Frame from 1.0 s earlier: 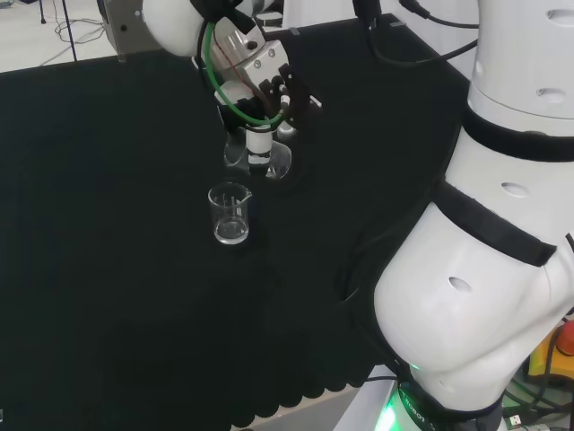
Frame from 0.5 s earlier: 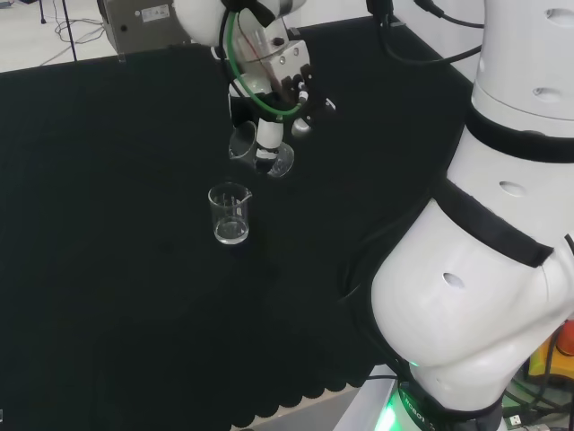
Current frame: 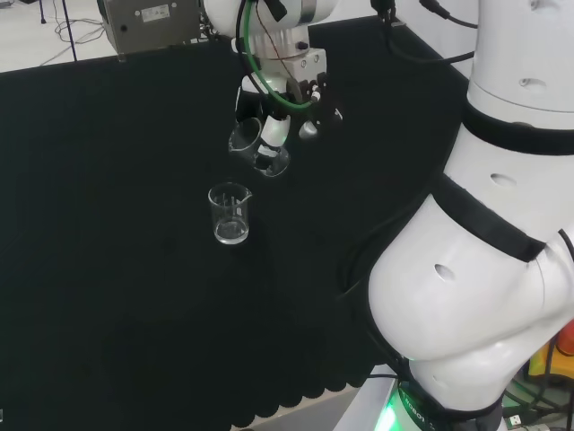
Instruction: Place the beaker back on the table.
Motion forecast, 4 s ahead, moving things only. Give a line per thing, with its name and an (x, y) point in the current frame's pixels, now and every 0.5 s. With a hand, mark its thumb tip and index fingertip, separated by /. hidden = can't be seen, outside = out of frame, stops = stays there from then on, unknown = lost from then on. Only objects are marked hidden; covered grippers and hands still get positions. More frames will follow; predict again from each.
clear glass beaker: (258, 147) (254, 149) (254, 150) (255, 151) (257, 153) (260, 156) (264, 159) (267, 160) (267, 156)
five-fingered robot hand: (260, 165)/(242, 133) (257, 164)/(240, 132) (256, 164)/(243, 133) (256, 165)/(245, 134) (258, 166)/(247, 135) (261, 168)/(251, 138) (265, 171)/(255, 141) (269, 174)/(259, 143) (268, 167)/(255, 136)

